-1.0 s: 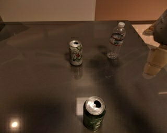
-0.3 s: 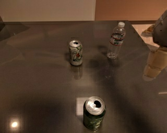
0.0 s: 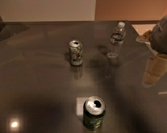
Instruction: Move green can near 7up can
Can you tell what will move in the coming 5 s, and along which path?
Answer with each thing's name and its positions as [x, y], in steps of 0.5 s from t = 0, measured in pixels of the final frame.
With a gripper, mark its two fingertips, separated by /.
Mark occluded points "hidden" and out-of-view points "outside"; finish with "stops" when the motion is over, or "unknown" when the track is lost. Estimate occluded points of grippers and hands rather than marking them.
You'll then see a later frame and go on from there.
green soda can: [94, 113] [94, 113] [94, 113] [94, 113] [94, 113] [94, 113] [94, 112] [92, 102] [91, 91] [89, 78] [87, 65]
robot gripper: [137, 39]/[145, 86] [124, 51]/[140, 101] [111, 61]/[133, 116] [100, 69]/[126, 126] [92, 76]/[120, 132] [88, 83]/[112, 131] [85, 97]/[97, 127] [85, 87]/[95, 114] [86, 76]/[93, 102] [85, 64]/[90, 87] [85, 52]/[86, 72]

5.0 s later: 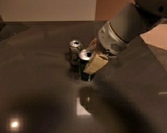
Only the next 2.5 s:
green soda can: [87, 65] [89, 63] [90, 61] [90, 61] stops
robot gripper: [85, 52]/[86, 72] [89, 51]/[87, 69] [91, 50]/[88, 66] [91, 50]/[88, 66] [91, 49]/[88, 65] [91, 49]/[87, 64]

